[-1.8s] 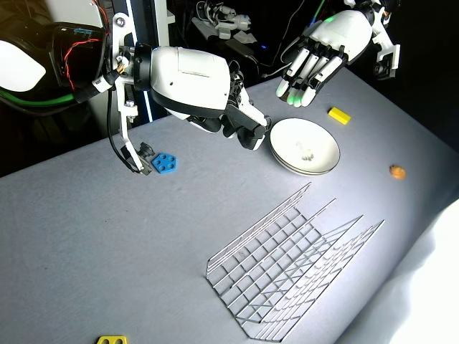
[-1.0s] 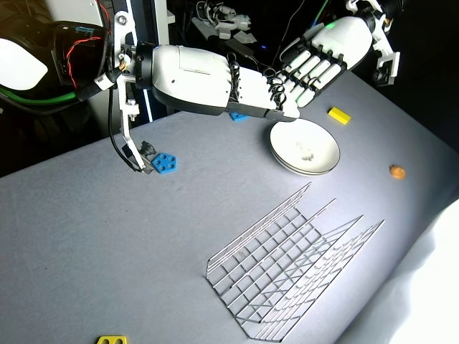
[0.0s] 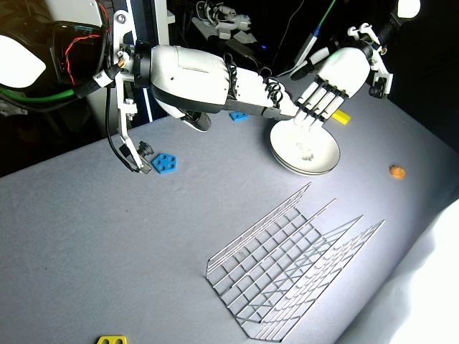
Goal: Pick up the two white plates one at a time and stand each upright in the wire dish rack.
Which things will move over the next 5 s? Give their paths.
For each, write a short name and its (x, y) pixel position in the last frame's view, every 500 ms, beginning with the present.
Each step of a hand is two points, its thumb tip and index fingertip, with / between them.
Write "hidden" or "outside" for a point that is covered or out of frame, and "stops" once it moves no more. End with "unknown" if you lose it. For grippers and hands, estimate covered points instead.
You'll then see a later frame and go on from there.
white plate: (305, 145) (305, 145) (305, 145) (302, 145) (300, 145) (298, 145) (293, 146) stops
left robot hand: (207, 129)/(290, 107) (207, 128)/(290, 106) (207, 129)/(288, 105) (213, 134)/(289, 111) (219, 140)/(291, 118) (224, 145)/(293, 125) (235, 149)/(296, 125) (244, 156)/(302, 133) (253, 161)/(306, 140) (259, 161)/(302, 144) (266, 161)/(297, 148)
right robot hand: (292, 77)/(291, 119) (296, 80)/(292, 122) (298, 87)/(297, 128) (295, 91)/(294, 131) (292, 94)/(291, 134) (288, 98)/(288, 138) (279, 100)/(278, 140) stops

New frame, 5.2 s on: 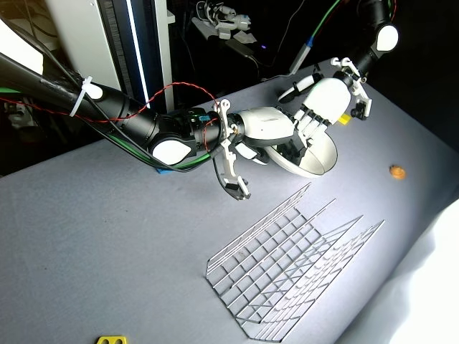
white plate: (293, 147) (293, 147) (290, 144) (286, 133) (291, 102) (292, 95) (298, 112) (304, 130) (305, 165) (296, 190) (290, 214)
left robot hand: (267, 161)/(296, 148) (267, 160)/(296, 148) (271, 150)/(300, 140) (270, 137)/(299, 128) (272, 102)/(303, 94) (276, 87)/(306, 86) (278, 100)/(315, 105) (282, 115)/(323, 121) (283, 146)/(324, 163) (275, 170)/(319, 188) (270, 190)/(315, 212)
right robot hand: (279, 100)/(279, 140) (298, 96)/(305, 140) (314, 81)/(326, 125) (316, 77)/(330, 121) (318, 77)/(331, 123) (313, 82)/(316, 129) (310, 93)/(316, 137) (308, 97)/(317, 140) stops

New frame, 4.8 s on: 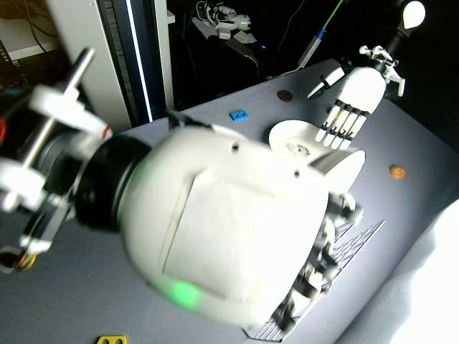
white plate: (294, 211) (285, 218) (288, 240) (290, 261) (297, 267) (302, 271) (301, 267) stops
left robot hand: (272, 188)/(318, 210) (267, 193)/(310, 216) (275, 210)/(314, 237) (283, 228)/(316, 256) (288, 234)/(320, 262) (293, 238)/(324, 266) (295, 237)/(323, 262) (295, 237)/(322, 261) stops

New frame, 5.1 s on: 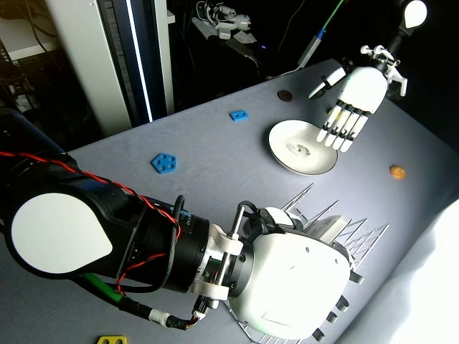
white plate: (303, 148) (303, 148) (303, 148) (303, 148) hidden (316, 148) stops
left robot hand: (292, 236)/(319, 263) (305, 228)/(333, 262) (316, 222)/(358, 263) (320, 211)/(388, 245) (313, 192)/(426, 197) (281, 157)/(375, 152) (267, 156)/(346, 134) (274, 160)/(342, 136) (279, 153)/(339, 130) (284, 151)/(341, 134) (288, 151)/(335, 139)

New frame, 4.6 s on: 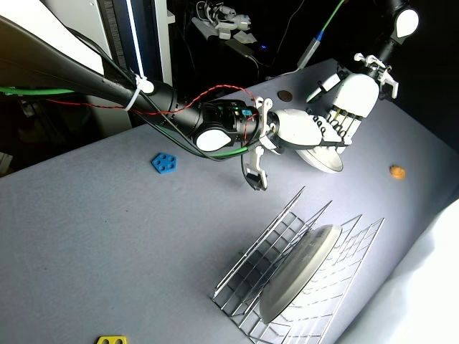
white plate: (316, 148) (315, 148) (315, 148) (314, 150) (309, 155) (298, 148) (294, 129) (300, 129) (309, 134) (317, 139) (316, 145)
left robot hand: (285, 151)/(341, 135) (289, 151)/(334, 140) (292, 152)/(327, 145) (295, 153)/(320, 150) (291, 156)/(314, 155) (280, 145)/(308, 148) (280, 120)/(311, 126) (285, 117)/(318, 125) (293, 120)/(326, 131) (300, 123)/(335, 136) (300, 128)/(334, 143)
right robot hand: (307, 101)/(315, 143) (307, 101)/(315, 144) (308, 101)/(316, 144) (310, 101)/(318, 144) (317, 102)/(330, 145) (324, 99)/(340, 143) (324, 98)/(339, 141) (322, 98)/(337, 141) (321, 98)/(335, 142) (320, 98)/(332, 142) (318, 98)/(331, 142)

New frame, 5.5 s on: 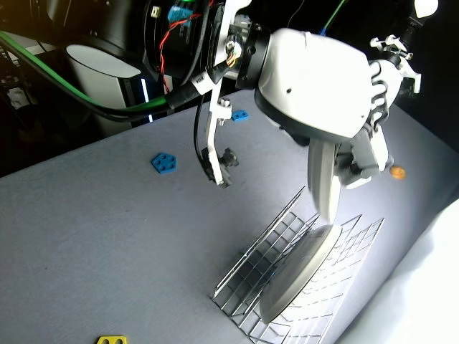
white plate: (300, 274) (298, 278) (298, 278) (297, 279) (296, 280) (296, 280) (296, 280) (297, 280) (296, 281) stops
white plate: (324, 167) (320, 180) (318, 164) (311, 172) (304, 181) (302, 190) (301, 199) (304, 204) (301, 211) (295, 218) (289, 226)
left robot hand: (306, 143)/(341, 161) (303, 154)/(335, 173) (301, 141)/(334, 161) (296, 147)/(327, 168) (290, 153)/(320, 176) (289, 164)/(319, 186) (288, 175)/(318, 196) (293, 179)/(322, 199) (291, 189)/(317, 207) (286, 198)/(311, 214) (280, 205)/(305, 221)
right robot hand: (317, 98)/(328, 142) (316, 98)/(327, 142) (316, 98)/(326, 142) (315, 98)/(325, 142) (314, 98)/(324, 141) (313, 98)/(323, 141) (312, 98)/(322, 141) stops

